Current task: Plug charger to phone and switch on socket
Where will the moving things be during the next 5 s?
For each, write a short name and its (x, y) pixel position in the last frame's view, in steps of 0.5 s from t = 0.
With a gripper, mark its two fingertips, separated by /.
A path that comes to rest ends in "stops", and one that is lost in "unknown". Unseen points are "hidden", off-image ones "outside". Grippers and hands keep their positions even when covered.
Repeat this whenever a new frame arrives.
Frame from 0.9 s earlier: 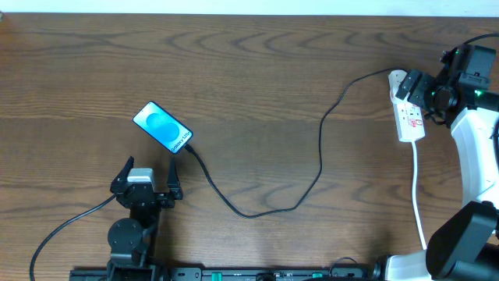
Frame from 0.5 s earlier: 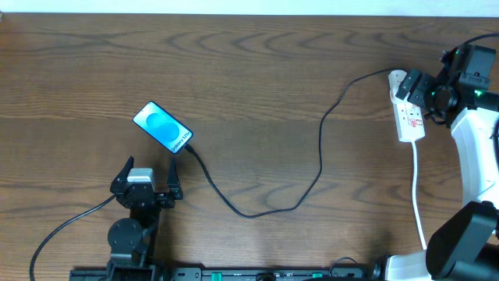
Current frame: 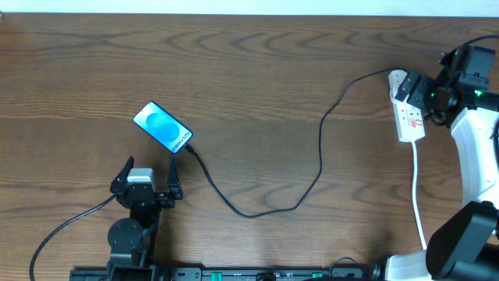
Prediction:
robot's right gripper: (405, 86)/(441, 104) (400, 78)/(437, 94) (392, 112)/(428, 127) (391, 140)/(427, 155) (392, 153)/(428, 168) (381, 160)/(423, 169) (388, 158)/(432, 167) stops

